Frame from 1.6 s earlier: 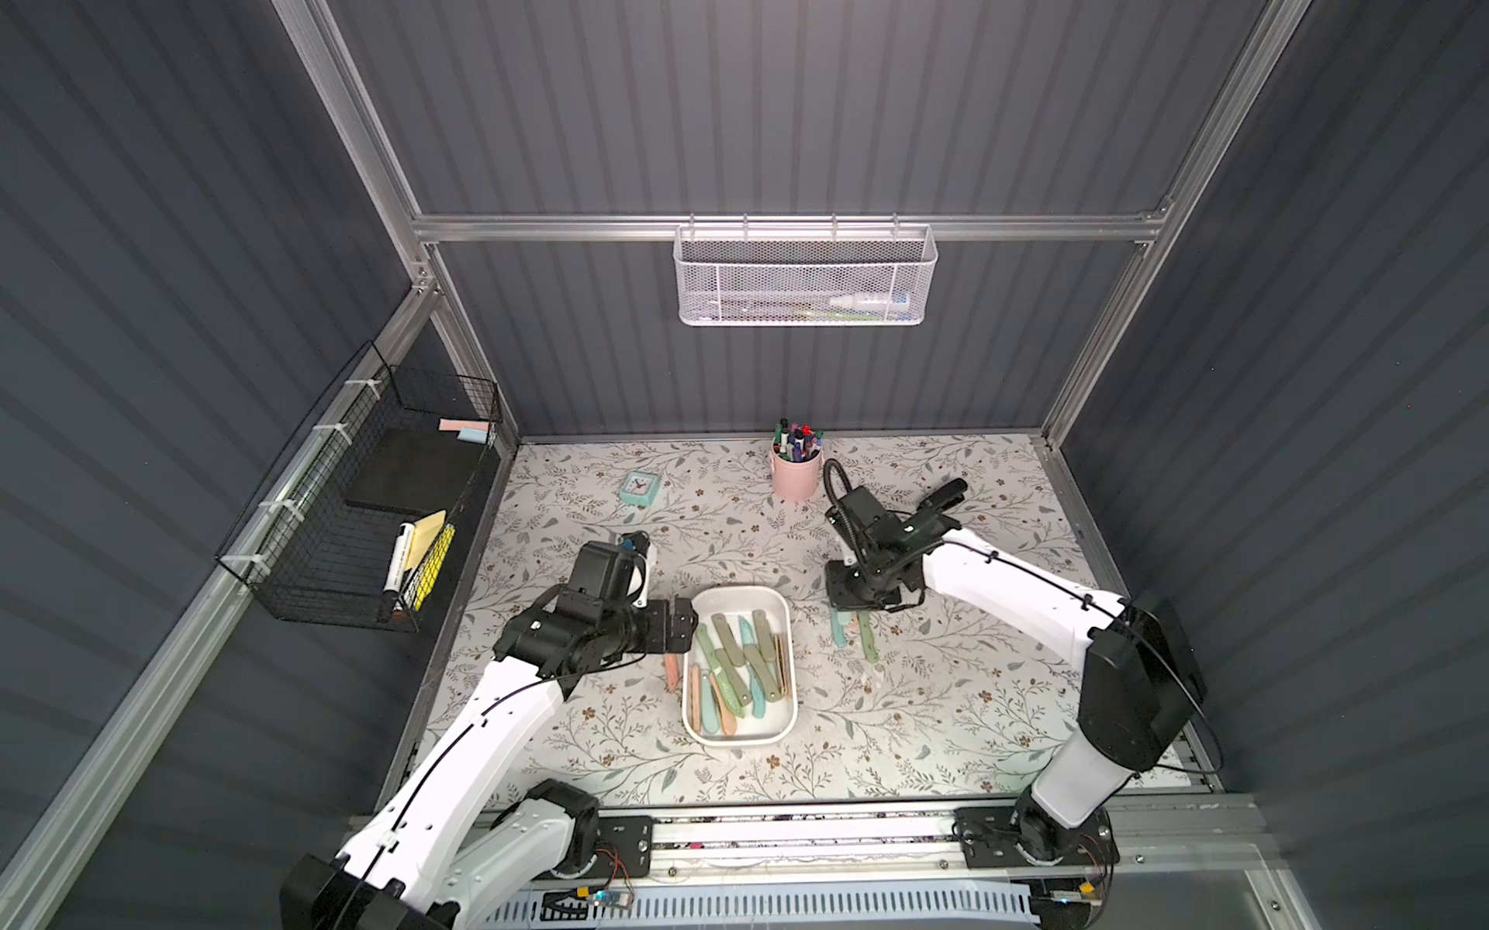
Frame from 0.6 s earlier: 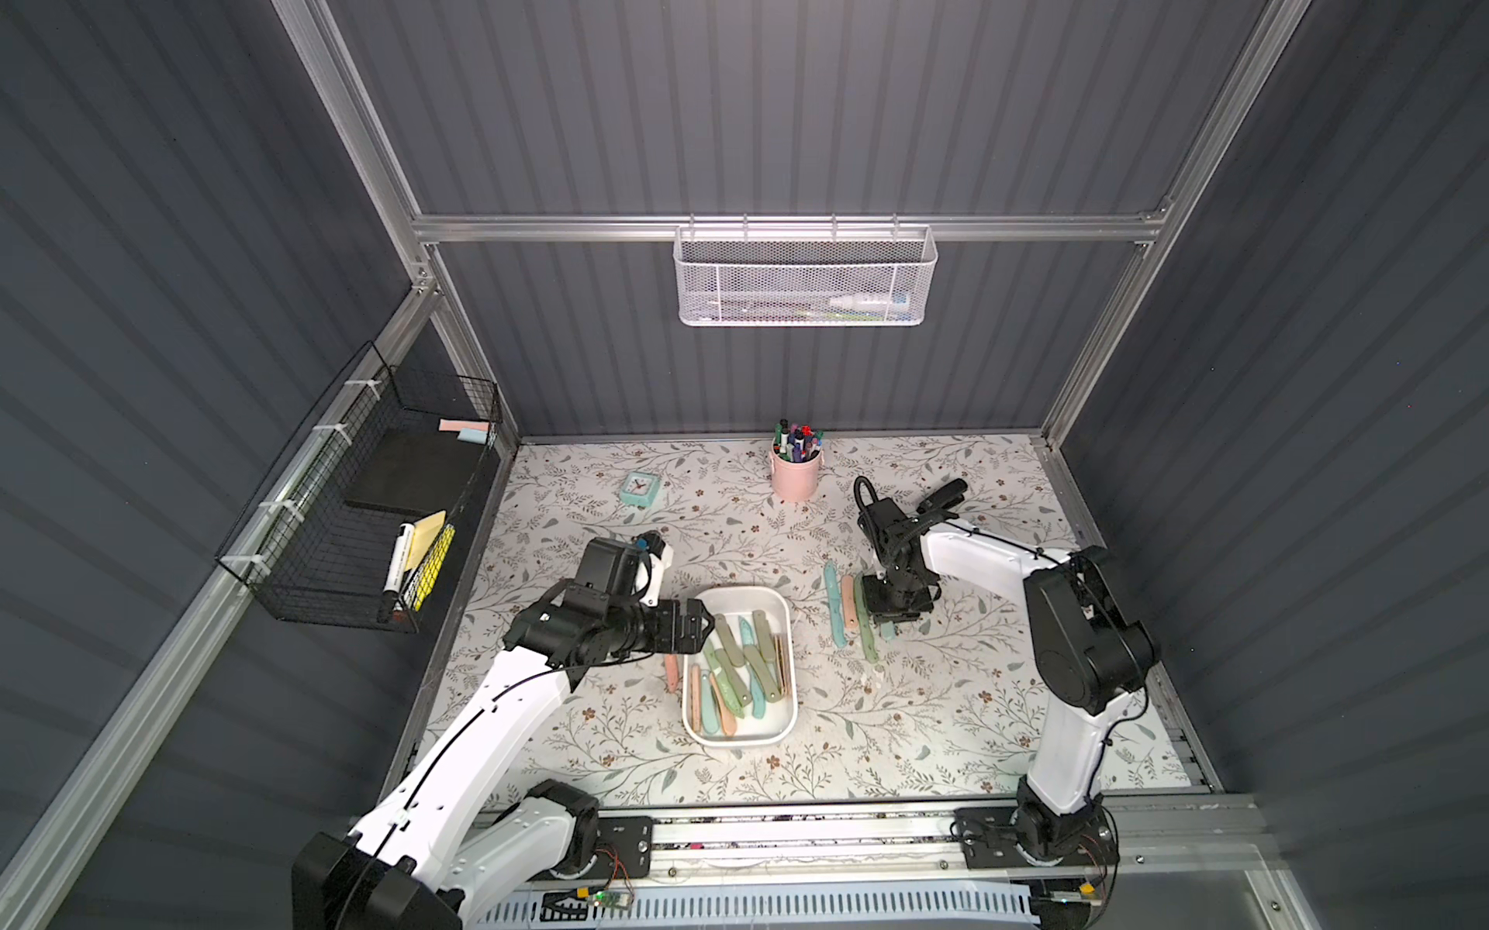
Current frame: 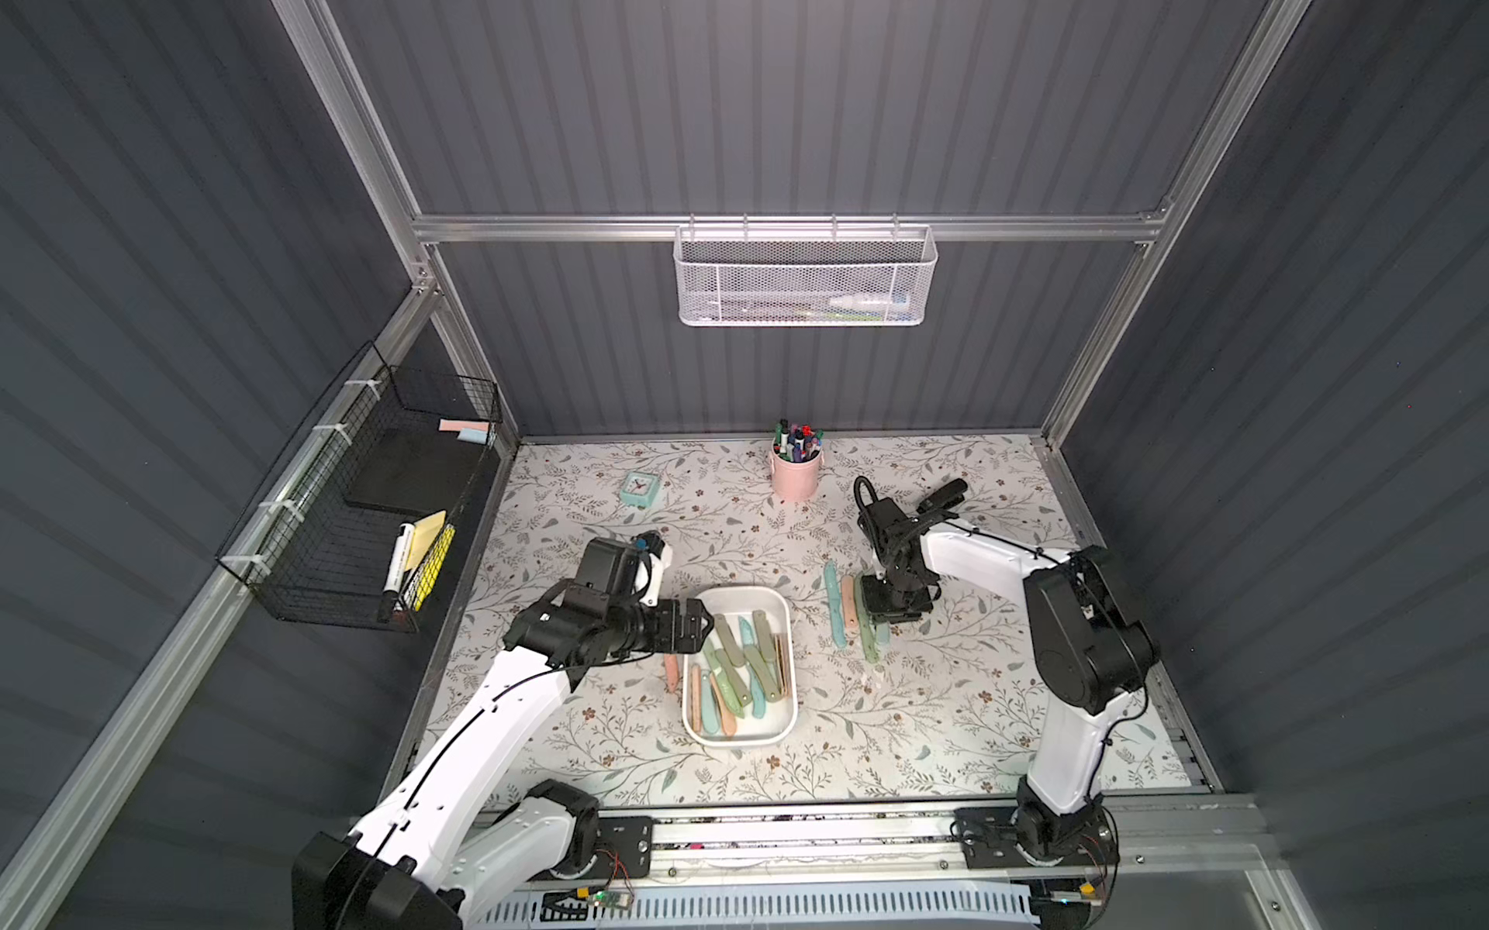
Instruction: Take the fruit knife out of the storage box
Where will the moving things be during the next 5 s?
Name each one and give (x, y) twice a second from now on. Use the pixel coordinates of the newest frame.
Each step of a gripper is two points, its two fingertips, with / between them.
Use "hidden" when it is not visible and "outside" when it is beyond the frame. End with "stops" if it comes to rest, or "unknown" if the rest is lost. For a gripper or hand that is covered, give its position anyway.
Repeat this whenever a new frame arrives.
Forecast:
robot's left gripper: (658, 621)/(712, 622) (661, 628)/(717, 632) (708, 657)/(756, 670) (732, 667)/(768, 671) (742, 673)/(766, 675) (744, 676)/(759, 677) (747, 667)/(759, 668) (741, 659)/(752, 660) (728, 665)/(760, 669) stops

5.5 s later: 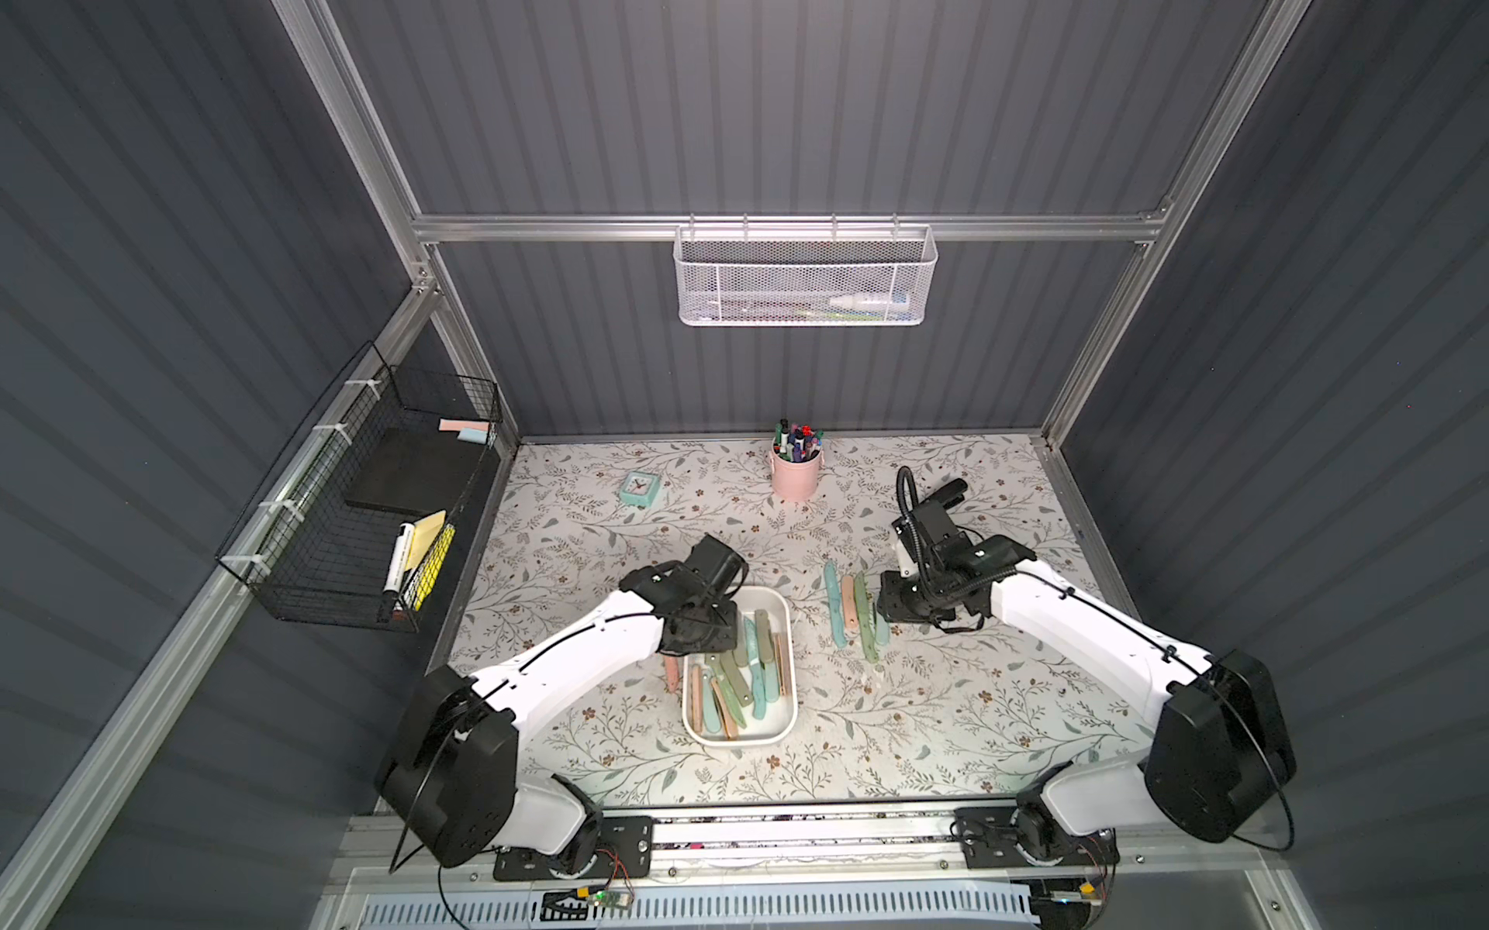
olive folding knife: (710, 646) (645, 639) (648, 649) stops
robot's left gripper: (710, 635)/(722, 634) (646, 630)/(658, 627) (643, 654)/(655, 650) (636, 655)/(667, 646) (622, 611)/(666, 601) (620, 622)/(678, 614) stops
robot's right gripper: (879, 605)/(898, 606) (877, 605)/(896, 606) (876, 606)/(895, 607) (875, 606)/(894, 607) (829, 599)/(848, 596) (742, 631)/(760, 625) (729, 677)/(746, 668) (730, 689)/(747, 681) (735, 680)/(751, 671) (740, 677)/(751, 671) (728, 663)/(739, 657)

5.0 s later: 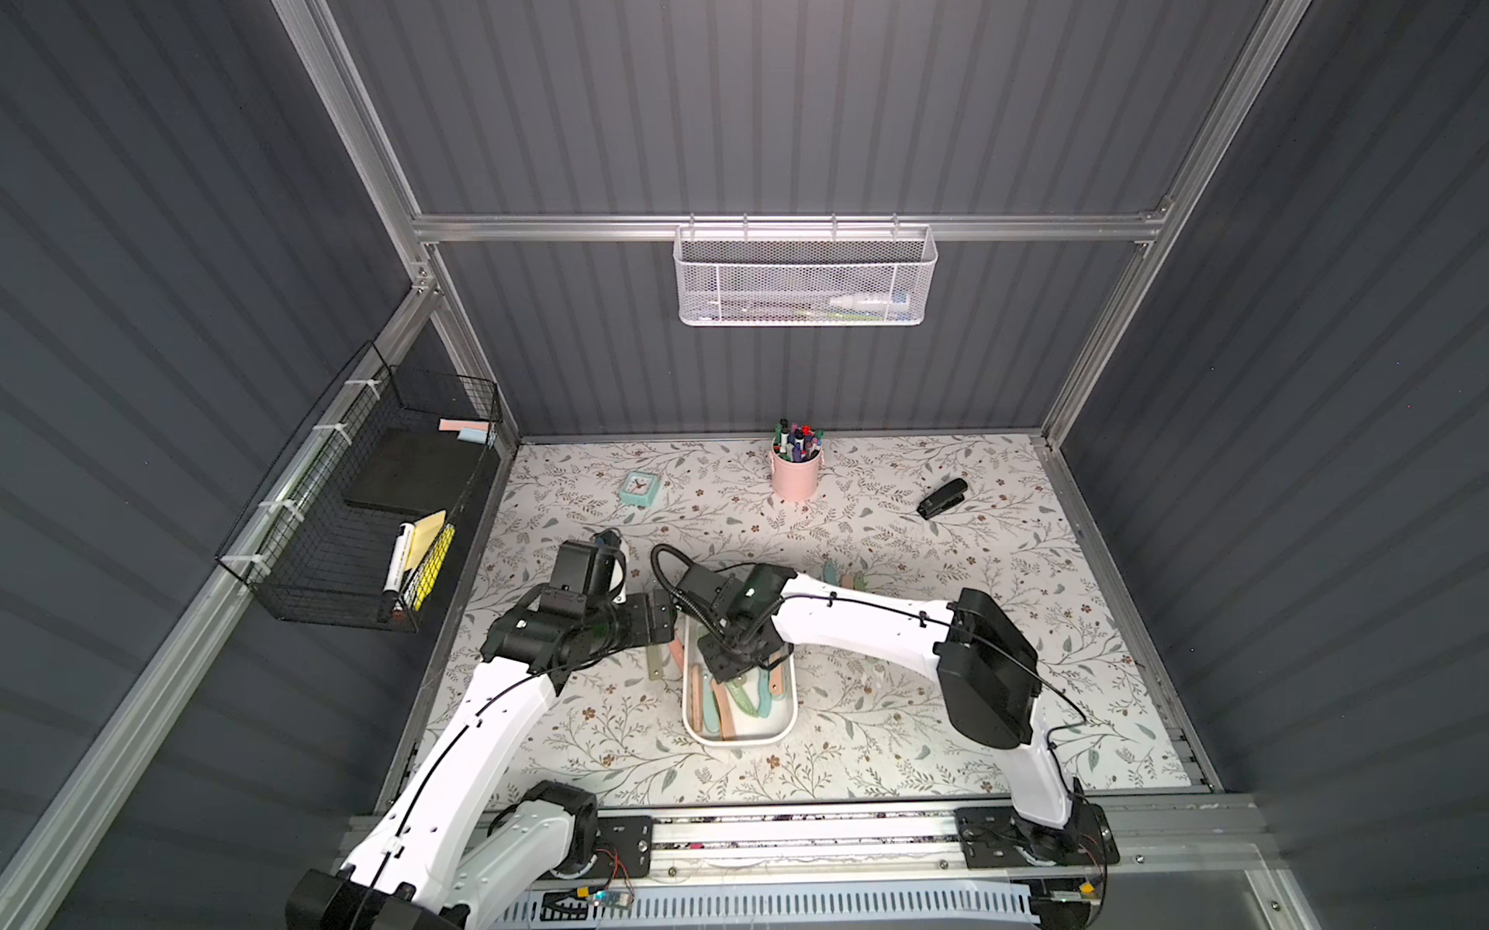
olive folding knife: (738, 660) (772, 639) (834, 629) (896, 618) (886, 617) (882, 616) (882, 616) (882, 616) (882, 616) (882, 616) hidden
robot's left gripper: (617, 621)/(675, 612) (618, 621)/(676, 612) (620, 622)/(677, 613) (620, 622)/(677, 613) (620, 622)/(677, 613) (625, 626)/(682, 618) (662, 629)/(718, 633) (634, 620)/(695, 621) (609, 618)/(673, 618) stops
robot's right gripper: (726, 661)/(737, 655) (755, 633)/(766, 628) (884, 612)/(896, 612) (891, 626)/(902, 625) (876, 624)/(887, 623) (881, 607)/(902, 606) (878, 598)/(928, 598) (777, 612)/(813, 600) (725, 628)/(752, 616) (728, 637)/(752, 626) (723, 645)/(746, 633)

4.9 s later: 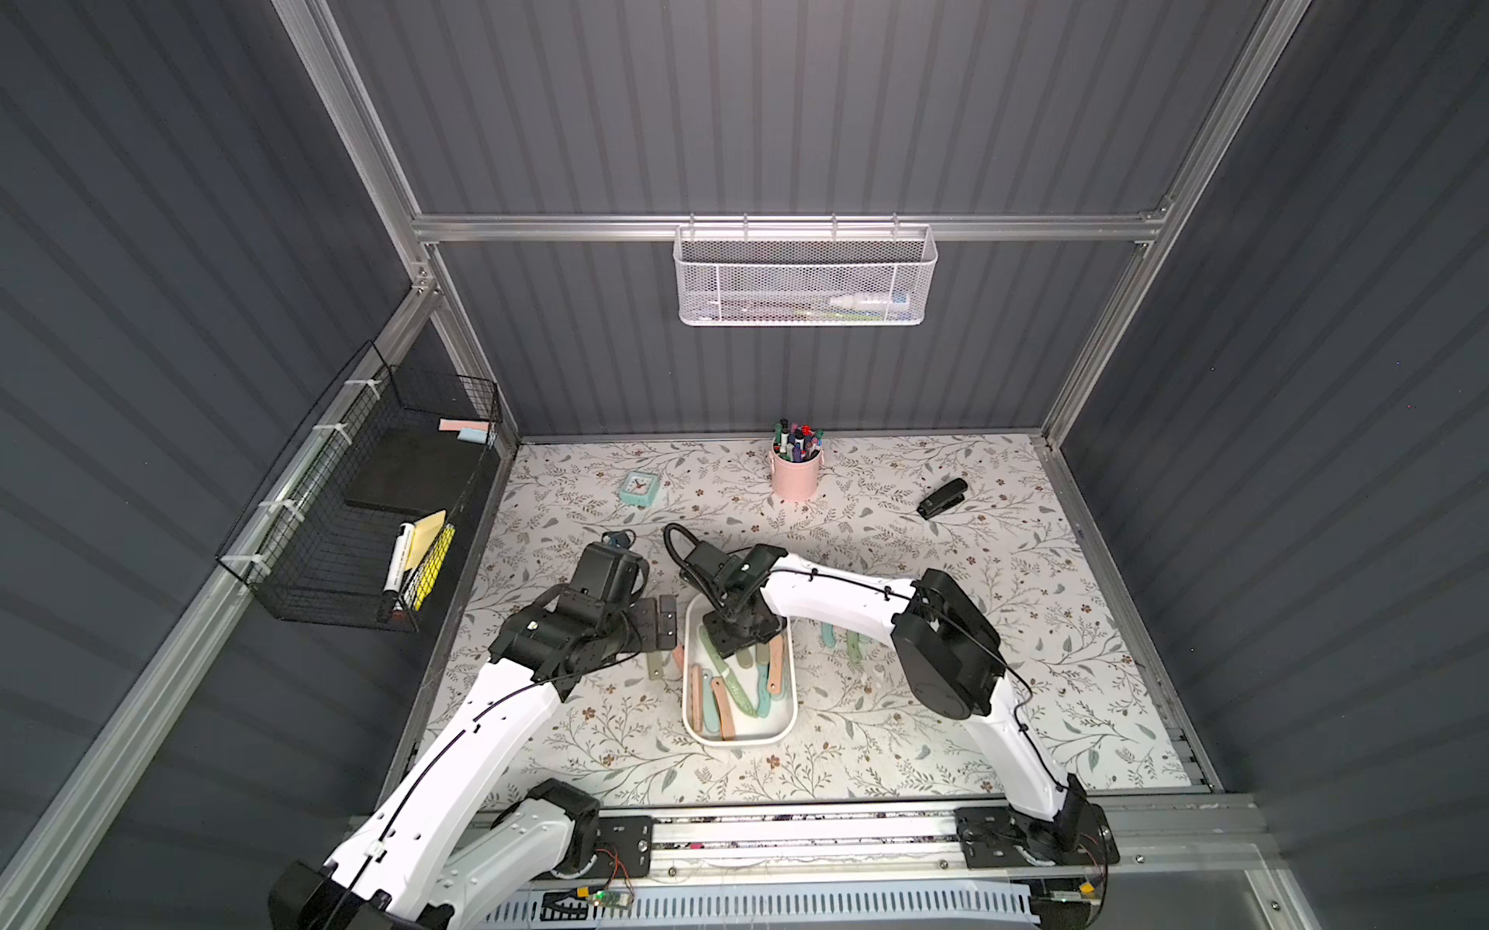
olive folding knife: (740, 637) (741, 637) (744, 630) (749, 614) (884, 607) (905, 618) (898, 618) (891, 617) (884, 616) (884, 616) hidden
robot's left gripper: (608, 618)/(671, 616) (607, 619)/(670, 615) (608, 618)/(671, 614) (609, 618)/(672, 615) (644, 623)/(701, 624) (655, 627)/(710, 629) (655, 627)/(710, 629) (654, 627)/(710, 629) (653, 626)/(709, 629) (624, 622)/(684, 621) (618, 620)/(679, 618)
robot's right gripper: (723, 644)/(746, 633) (725, 648)/(746, 638) (734, 645)/(743, 641) (736, 603)/(747, 599) (877, 604)/(888, 603) (898, 621)/(909, 621) (882, 618)/(892, 618) (874, 618)/(890, 617) (852, 609)/(871, 606) (743, 634)/(762, 626) (712, 658)/(731, 648)

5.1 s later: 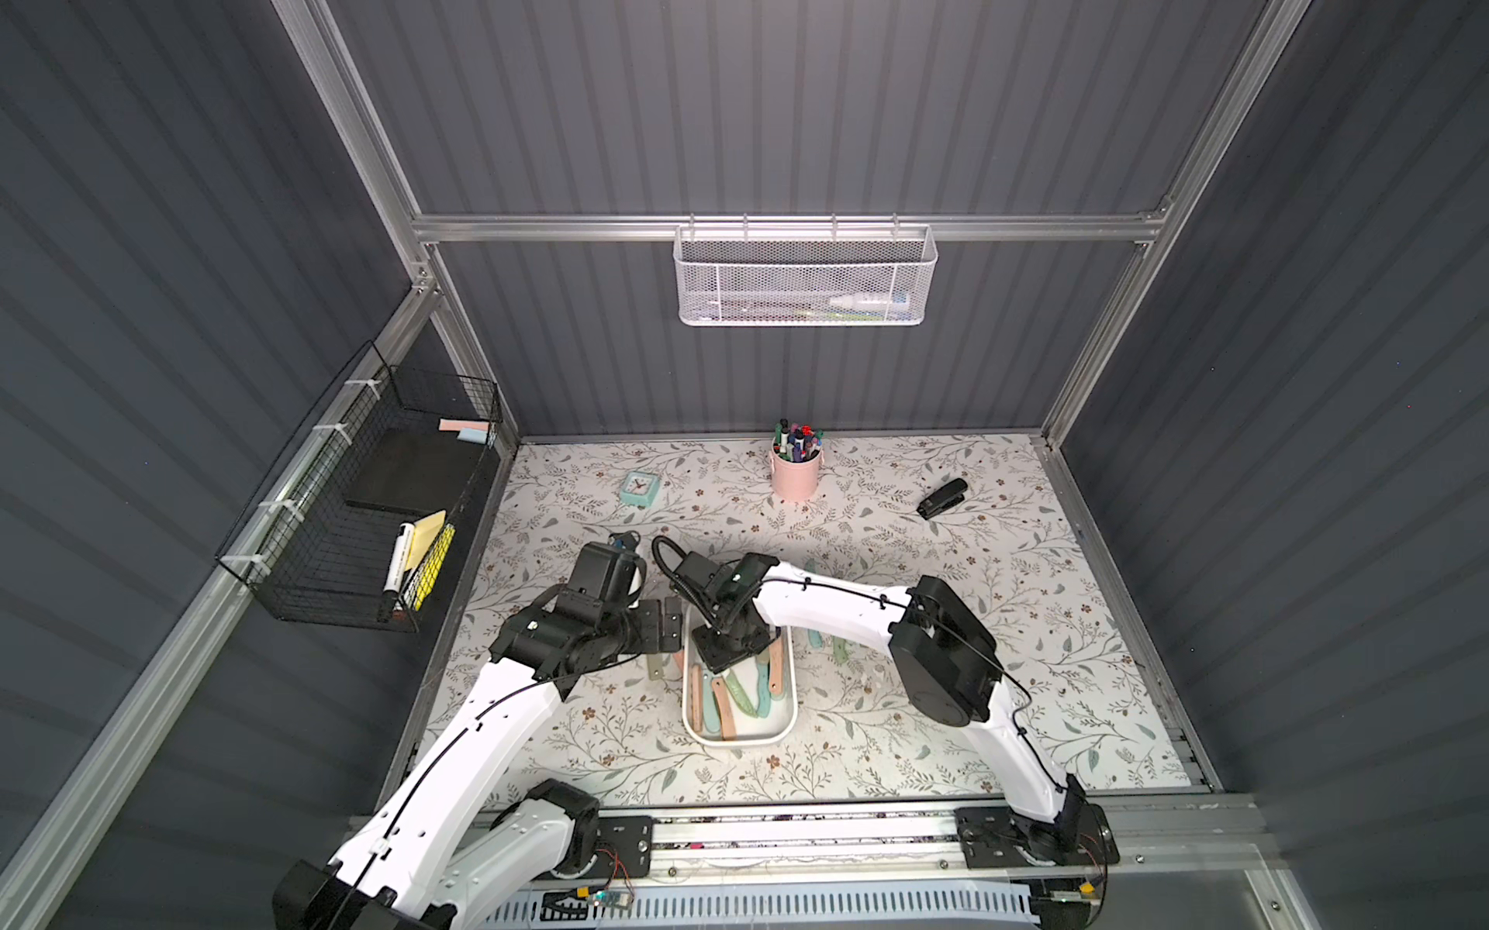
light green fruit knife: (728, 670) (739, 670) (741, 671) (742, 672) (744, 672) (746, 671) (748, 670) (747, 664) (759, 647) (877, 618) (899, 619)
robot's right gripper: (711, 663)/(731, 653) (726, 657)/(739, 649) (731, 658)/(748, 649) (725, 665)/(748, 652) (728, 674)/(750, 664) (730, 681)/(751, 672) (740, 674)/(751, 670) (737, 659)/(746, 654) (744, 639)/(753, 635) (872, 612)/(882, 611) (902, 620)/(911, 620)

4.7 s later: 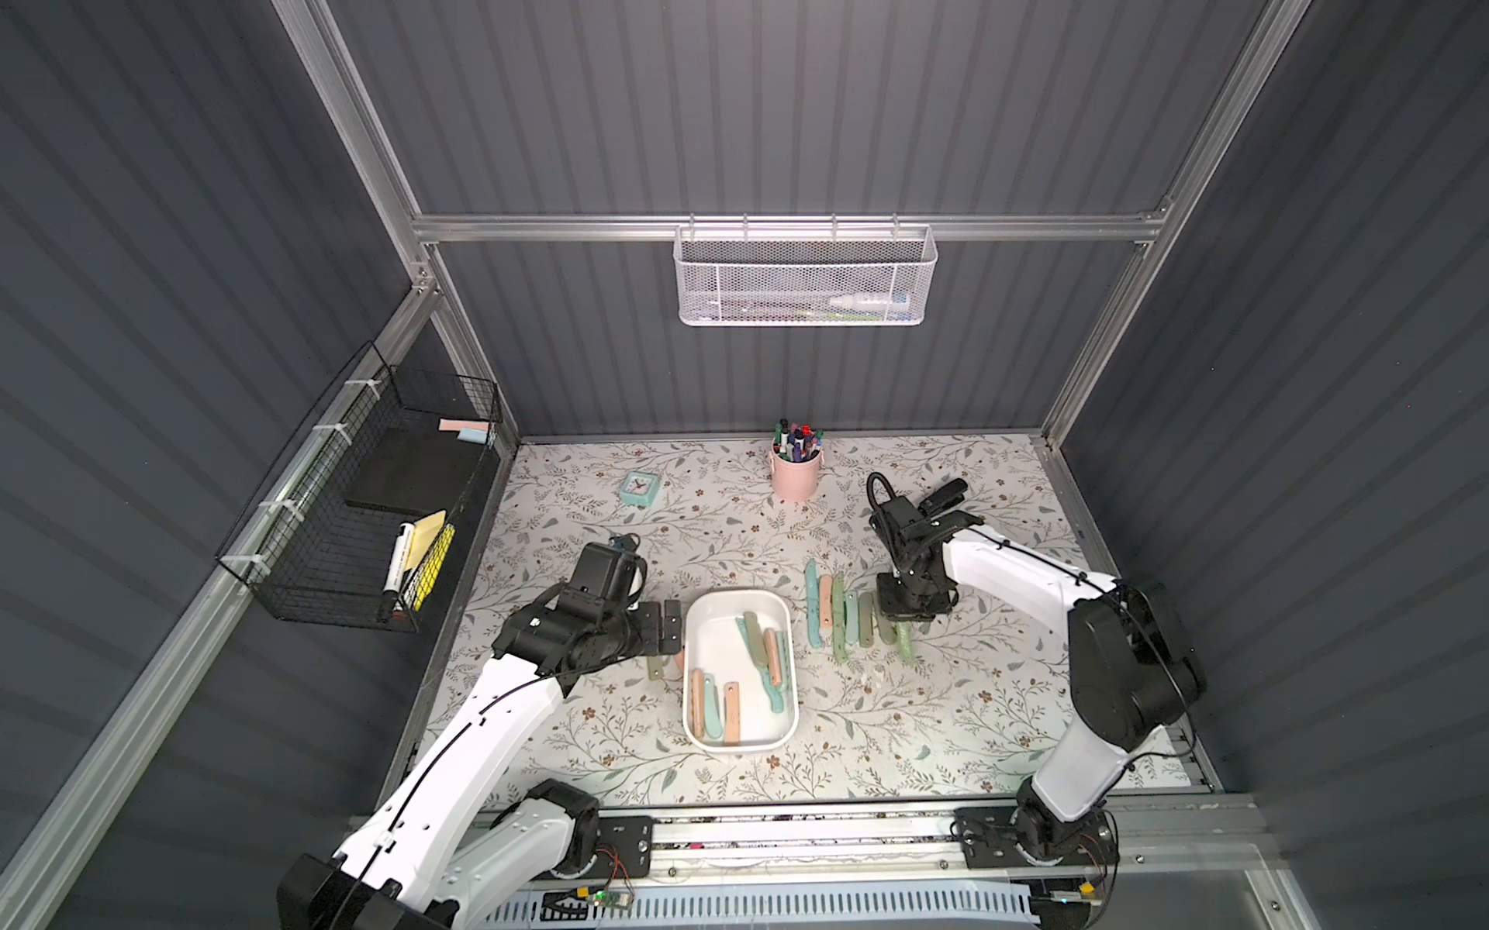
peach folding knife: (733, 711) (733, 711) (733, 711) (733, 711) (733, 711) (733, 711) (743, 711) (749, 693) stops
robot's left gripper: (617, 625)/(678, 622) (617, 625)/(678, 622) (617, 625)/(678, 622) (618, 625)/(679, 622) (596, 627)/(659, 623) stops
robot's right gripper: (896, 614)/(906, 614) (896, 619)/(905, 619) (886, 617)/(899, 616) (883, 599)/(900, 598) (778, 617)/(801, 610) (725, 701)/(750, 690) (725, 706)/(747, 697) (741, 672)/(753, 666) (731, 669)/(751, 659) (735, 683)/(752, 675) (741, 680)/(750, 675)

